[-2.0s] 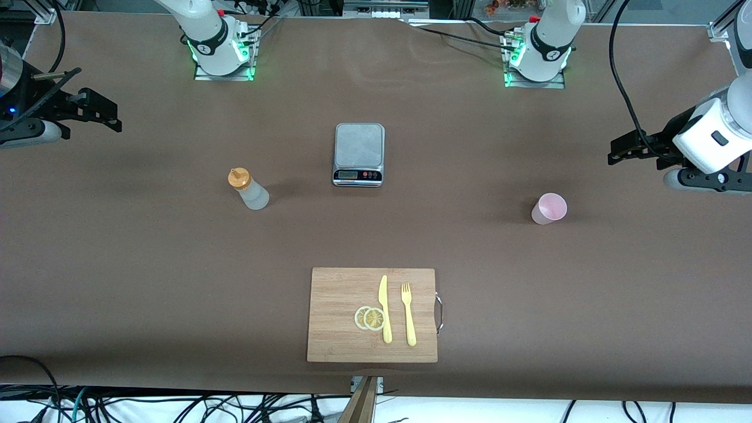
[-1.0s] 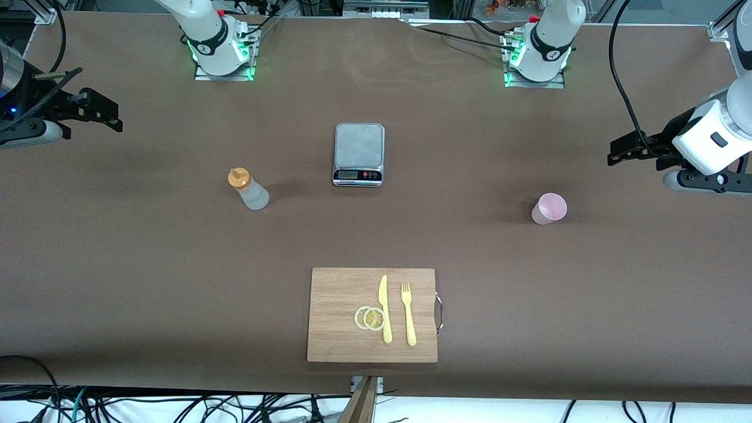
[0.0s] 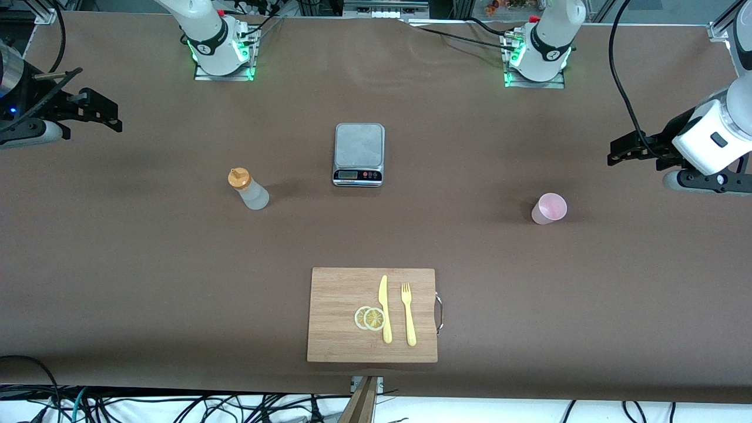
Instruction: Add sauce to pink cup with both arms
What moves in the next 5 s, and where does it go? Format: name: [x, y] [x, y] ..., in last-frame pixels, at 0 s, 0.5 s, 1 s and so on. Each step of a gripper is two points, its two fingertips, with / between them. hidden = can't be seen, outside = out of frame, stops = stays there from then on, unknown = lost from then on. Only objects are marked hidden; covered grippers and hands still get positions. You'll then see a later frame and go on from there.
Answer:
robot's left gripper: [610, 161]/[655, 165] [610, 160]/[655, 165] [610, 160]/[655, 165] [614, 162]/[658, 166] [610, 167]/[654, 170] [590, 196]/[629, 199] [565, 214]/[599, 216] [561, 209]/[593, 211] [551, 208]/[582, 210] stops

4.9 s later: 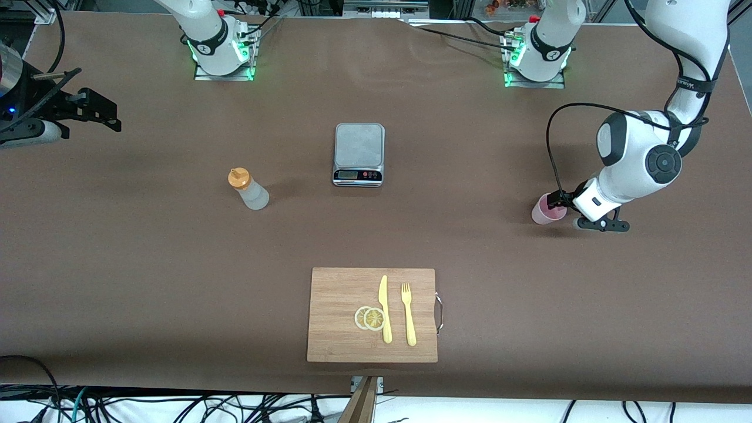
pink cup: [549, 209] [550, 208] [522, 201] [471, 190] [419, 174] hidden hidden hidden hidden [362, 141] [362, 141]
robot's left gripper: [550, 206]/[579, 209] [558, 208]/[567, 209] [563, 214]/[564, 214] [518, 214]/[520, 215] [433, 174]/[434, 174] [381, 141]/[383, 141] [374, 138]/[375, 138] [371, 139]/[373, 139] [361, 140]/[375, 142] [378, 133]/[415, 137] [500, 148]/[541, 147]
robot's right gripper: [69, 134]/[117, 128] [69, 134]/[117, 128] [69, 134]/[117, 128] [68, 134]/[116, 128] [67, 134]/[115, 128] [68, 134]/[116, 128] [68, 135]/[116, 129] [68, 141]/[116, 135] [71, 144]/[118, 138] [111, 148]/[156, 136] [148, 161]/[179, 129]

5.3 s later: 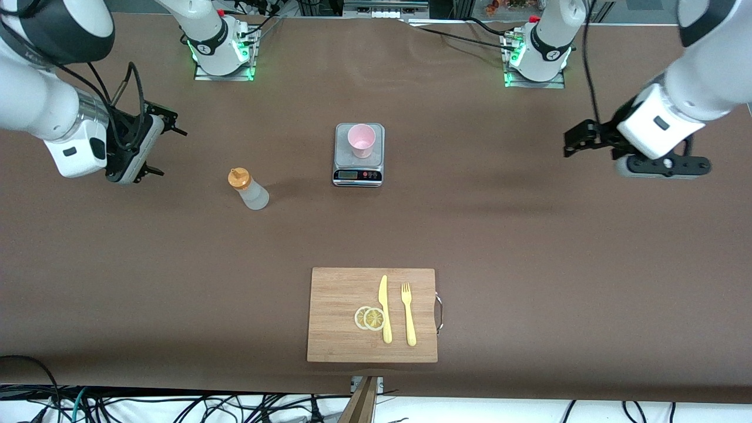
sauce bottle with orange cap: [249, 189] [249, 189] [249, 189] [250, 188] [251, 187] [253, 186] [259, 189] [259, 194] [262, 180] [269, 158] [287, 145]
robot's left gripper: [563, 152]/[607, 154] [617, 154]/[664, 160] [614, 157]/[660, 164] [613, 163]/[659, 170] stops
robot's right gripper: [160, 171]/[182, 134] [166, 191]/[171, 152] [201, 202]/[198, 167] [240, 200]/[234, 171] [257, 197]/[251, 169] [262, 200]/[258, 171] [274, 200]/[270, 172] [277, 195]/[276, 184] [271, 185]/[271, 178] [288, 166]/[287, 158] [314, 149]/[314, 142]

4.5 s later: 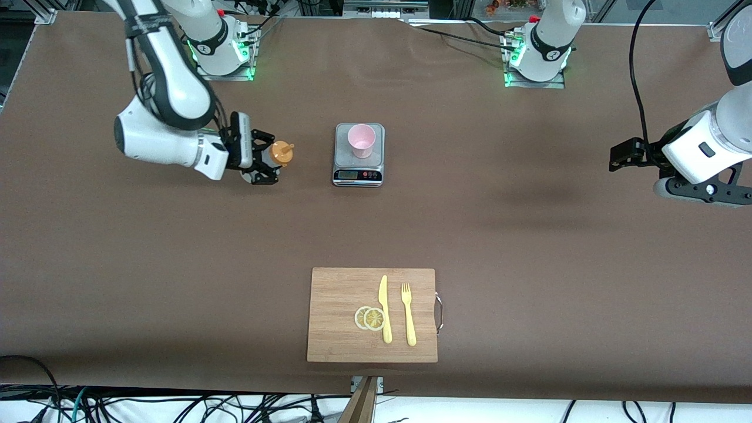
sauce bottle with orange cap: [268, 159] [286, 145] [304, 132] [307, 124] [310, 116] [311, 115] [313, 115] [317, 115] [318, 117] [308, 115] [295, 131]
robot's right gripper: [287, 166]/[286, 159] [314, 149]/[313, 142] [317, 141]/[318, 134] [316, 136]/[317, 130] [317, 130]/[319, 124] [318, 131]/[319, 124] [315, 130]/[316, 123] [318, 129]/[320, 122] [320, 130]/[321, 123] [315, 129]/[317, 122] [300, 138]/[302, 131]

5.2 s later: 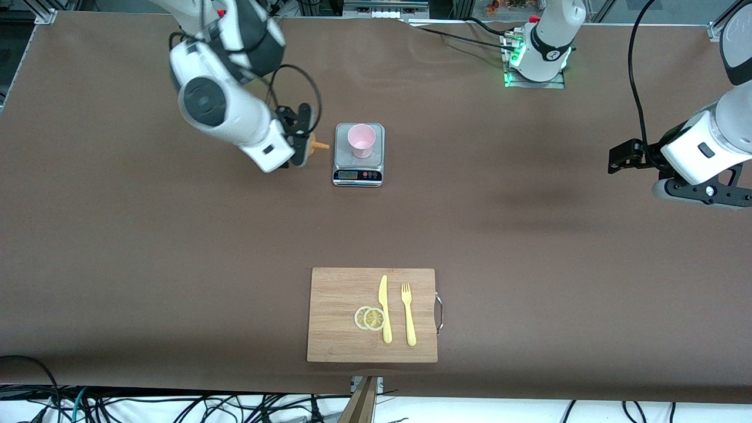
sauce bottle with orange cap: [289, 140] [258, 170] [237, 182] [234, 178] [232, 174] stops
robot's right gripper: [293, 148]/[294, 140] [275, 175]/[274, 167] [257, 182]/[255, 175] [249, 174]/[247, 167] [245, 166]/[243, 160] [242, 175]/[235, 155] [198, 193]/[184, 165] [169, 204]/[160, 170] [141, 187]/[145, 148] [132, 170]/[159, 138] [118, 176]/[153, 148]

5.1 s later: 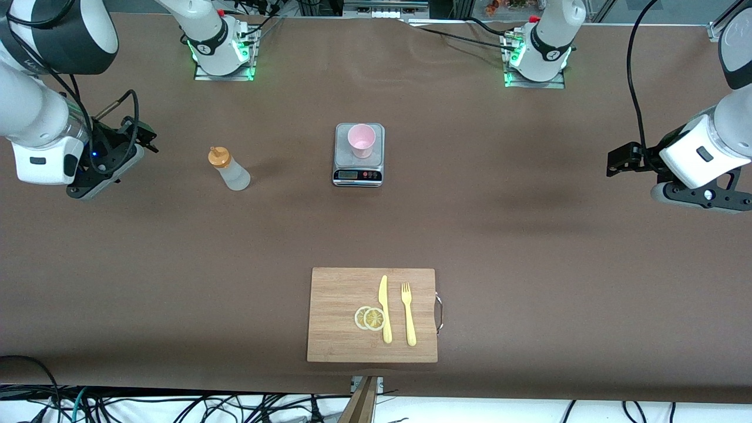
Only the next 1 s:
robot's right gripper: [117, 178]/[152, 150] [112, 169]/[156, 158] [112, 162]/[156, 154]

